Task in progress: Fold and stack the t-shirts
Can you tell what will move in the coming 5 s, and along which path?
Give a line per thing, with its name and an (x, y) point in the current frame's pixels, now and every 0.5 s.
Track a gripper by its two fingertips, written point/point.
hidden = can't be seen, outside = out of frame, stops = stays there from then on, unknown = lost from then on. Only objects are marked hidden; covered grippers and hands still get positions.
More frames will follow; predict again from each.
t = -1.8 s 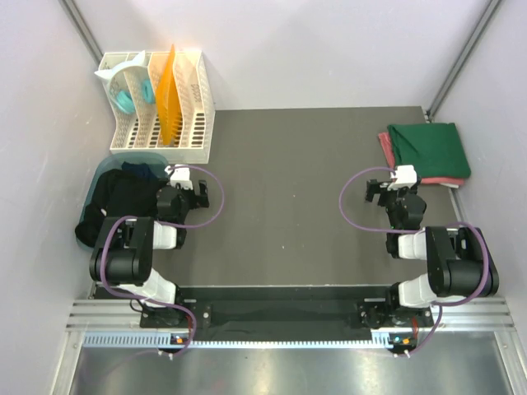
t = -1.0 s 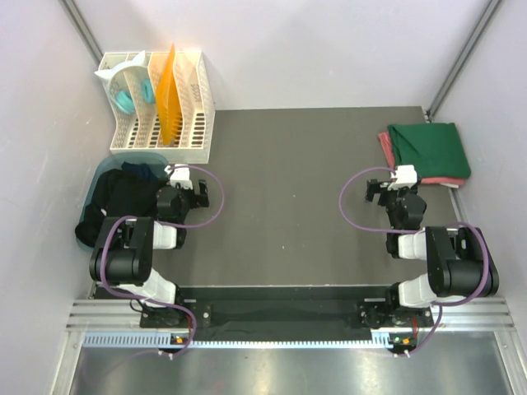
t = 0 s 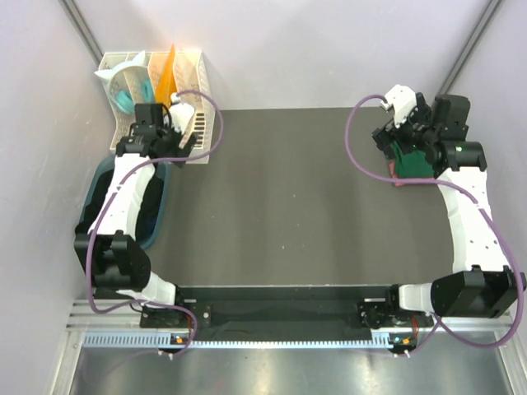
black floral t-shirt: (122, 202) (122, 202) (122, 202) (181, 183) (241, 163) (291, 210) (292, 211) (292, 211) (292, 211) (293, 209) (296, 195)
robot's left gripper: (156, 142)/(182, 157) (109, 194)/(132, 203) (122, 215)/(122, 215) (117, 144)/(117, 144) (245, 117)/(245, 117) (273, 143)/(288, 169) (199, 165)/(219, 186) (180, 180)/(202, 198) (179, 179)/(201, 197) (181, 179)/(202, 197) (187, 178)/(207, 196)
robot's right gripper: (377, 146)/(403, 122) (378, 163)/(401, 138) (367, 164)/(386, 139) (368, 165)/(388, 139) (362, 159)/(383, 133) (362, 160)/(385, 136) (327, 225)/(331, 195) (307, 226)/(310, 197) (299, 228)/(299, 223) (310, 196)/(310, 195) (357, 149)/(357, 145)

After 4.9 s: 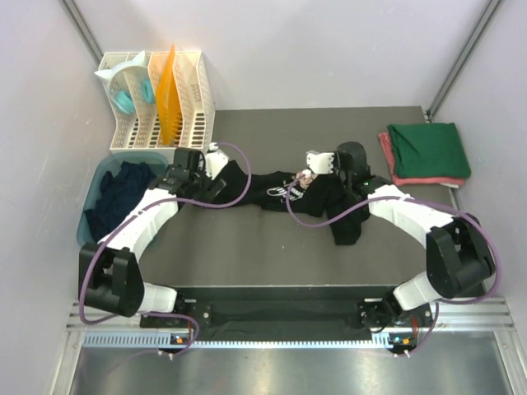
black floral t-shirt: (296, 195) (296, 195) (296, 195) (296, 195) (296, 195) (296, 192) (299, 186) (310, 178) (320, 169) (323, 169) (326, 169)
robot's left gripper: (186, 179)/(207, 197) (186, 176)/(208, 193) (186, 180)/(207, 197) (186, 181)/(207, 197) (186, 180)/(207, 197) (186, 181)/(207, 198) (189, 179)/(210, 196) (201, 180)/(220, 197) (220, 191)/(233, 211) (239, 206)/(249, 228) (236, 204)/(247, 225)
robot's right gripper: (354, 149)/(354, 149) (332, 150)/(339, 124) (293, 216)/(291, 192) (281, 210)/(280, 193) (279, 210)/(278, 197) (283, 202)/(283, 202) (302, 146)/(302, 145) (343, 101)/(343, 100) (379, 80)/(379, 79) (379, 81)/(379, 81) (389, 82)/(397, 66)

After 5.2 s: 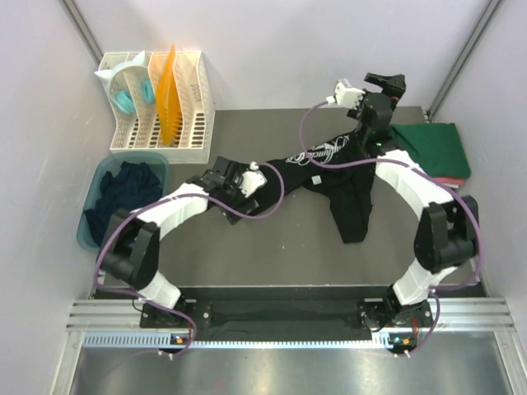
black floral t-shirt: (328, 170) (326, 172) (324, 175) (322, 178) (322, 178) (325, 177) (341, 174) (366, 161) (415, 142) (378, 130) (281, 103)
robot's left gripper: (226, 196)/(240, 217) (175, 166)/(201, 180) (171, 168)/(198, 182) (167, 169)/(195, 182) (145, 173)/(175, 181) (140, 173)/(170, 180) (159, 177)/(184, 186) (215, 160)/(231, 177) (289, 164)/(298, 184) (272, 173)/(285, 187) (232, 163)/(248, 171)
robot's right gripper: (385, 101)/(400, 76) (338, 170)/(345, 142) (375, 123)/(395, 100) (312, 199)/(315, 169) (267, 220)/(265, 192) (253, 194)/(253, 193) (285, 131)/(285, 131) (390, 64)/(391, 63) outside outside outside

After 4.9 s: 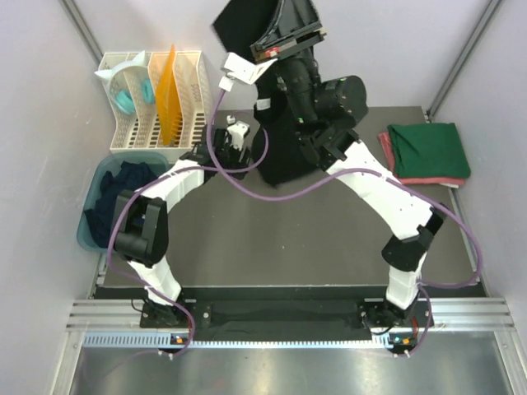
black floral t-shirt: (276, 95) (317, 164) (313, 182) (313, 183) (310, 168) (305, 147) (304, 118) (288, 109) (266, 138) (279, 124) (312, 63)
robot's left gripper: (231, 163)/(248, 171) (236, 157)/(252, 165) (253, 153)/(267, 165) (264, 168)/(272, 178) (264, 169)/(264, 169) (248, 107)/(248, 107) (225, 48)/(225, 48) (189, 23)/(189, 23) (171, 52)/(171, 52) (212, 54)/(212, 54) (209, 8)/(209, 8)
robot's right gripper: outside (391, 84)/(391, 83) (382, 116)/(383, 116) (386, 119)/(386, 118) (385, 122)/(385, 121) (390, 106)/(390, 105) (424, 29)/(425, 28) (400, 35)/(401, 35) (390, 135)/(390, 134) (398, 92)/(398, 92) outside

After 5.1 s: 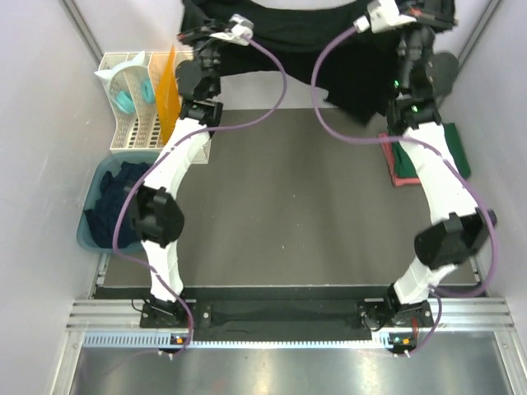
black floral t-shirt: (321, 45) (297, 135) (299, 160) (299, 171) stops
robot's left gripper: (189, 0)/(189, 0) (221, 149)/(221, 149) (219, 183)/(219, 183) (207, 220)/(207, 220) (190, 212)/(199, 231) (198, 209)/(205, 227) (209, 204)/(214, 221) (209, 217)/(209, 219) (191, 186)/(191, 186) (186, 187)/(190, 205) (188, 189)/(193, 207)
robot's right gripper: outside (363, 144)/(363, 143) (368, 219)/(368, 218) (376, 242)/(376, 240) (369, 238)/(378, 207) (360, 242)/(368, 214) (357, 252)/(361, 226) (354, 246)/(357, 222) (356, 237)/(359, 217) (360, 242)/(362, 219) (361, 259)/(358, 235)

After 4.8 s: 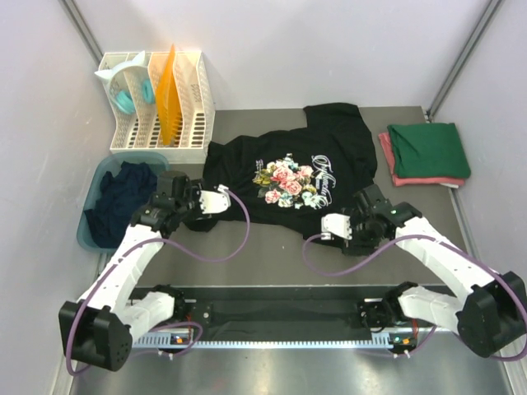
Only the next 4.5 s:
robot's left gripper: (187, 188)/(192, 206) (188, 188)/(194, 207) (188, 188)/(194, 206) (192, 188)/(198, 206) (193, 191)/(199, 209) (194, 191)/(201, 209) (199, 192)/(205, 210) (200, 188)/(206, 206) (195, 187)/(202, 205) (196, 190)/(203, 208)
robot's right gripper: (362, 250)/(361, 226) (357, 254)/(356, 241) (354, 229)/(354, 228) (359, 191)/(359, 189) (370, 163)/(374, 146) (367, 202)/(371, 180) (364, 240)/(362, 220) (357, 221)/(356, 210) (363, 213)/(363, 212) (369, 183)/(369, 182)

